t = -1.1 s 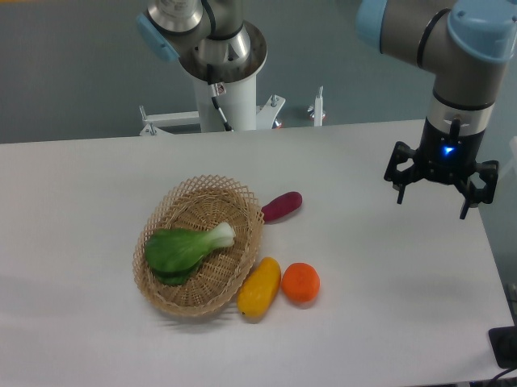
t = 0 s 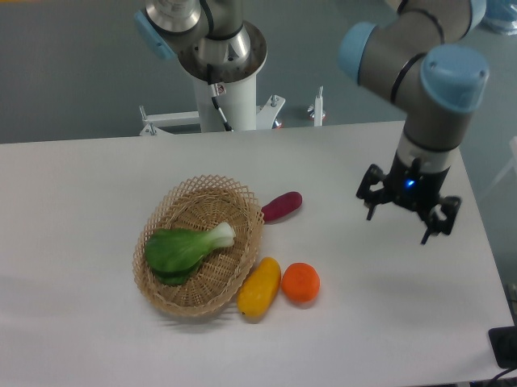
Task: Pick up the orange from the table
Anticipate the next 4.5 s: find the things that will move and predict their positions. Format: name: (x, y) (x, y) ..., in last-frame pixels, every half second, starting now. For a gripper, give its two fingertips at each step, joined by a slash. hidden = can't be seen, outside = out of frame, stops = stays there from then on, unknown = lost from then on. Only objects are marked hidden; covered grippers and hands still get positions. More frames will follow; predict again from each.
orange: (301, 283) (301, 283) (300, 283) (300, 283) (299, 284) (301, 285) (313, 286) (343, 285) (376, 270) (406, 256)
gripper: (423, 238)/(373, 216) (357, 280)/(320, 247) (325, 291)/(297, 255) (323, 296)/(297, 261) (315, 300)/(290, 265) (312, 296)/(293, 270) (315, 296)/(299, 273) (360, 298)/(334, 279) (425, 271)/(384, 263) (423, 258)/(381, 252)

